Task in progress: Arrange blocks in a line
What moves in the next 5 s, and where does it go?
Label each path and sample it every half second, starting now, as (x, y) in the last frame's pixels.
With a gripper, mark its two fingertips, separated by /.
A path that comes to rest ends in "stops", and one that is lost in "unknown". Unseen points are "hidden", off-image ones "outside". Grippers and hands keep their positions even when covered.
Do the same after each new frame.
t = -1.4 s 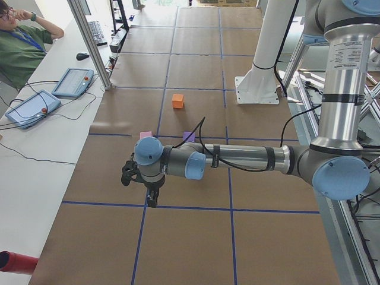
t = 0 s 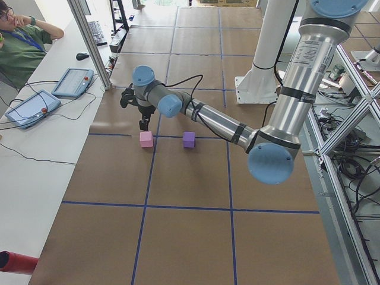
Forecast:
orange block: hidden (178, 101) (178, 101) (178, 101) (178, 101) (176, 111) (173, 125) (171, 134) (170, 137) stops
robot gripper: (144, 130)/(145, 126) (158, 108)/(158, 105) (166, 104)/(167, 100) (173, 104)/(174, 99) (177, 106)/(178, 101) (177, 116)/(177, 111) (174, 130)/(174, 125) (171, 139)/(172, 134) (169, 142)/(169, 136) (164, 155)/(165, 149) (155, 180)/(157, 175)

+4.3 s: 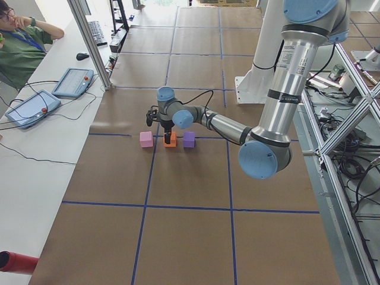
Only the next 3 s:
robot gripper: (167, 144)/(168, 138) (158, 169)/(160, 164) (150, 194)/(153, 190) (142, 215)/(146, 212) (140, 211)/(145, 208) (139, 208)/(143, 205) (139, 208)/(143, 205)

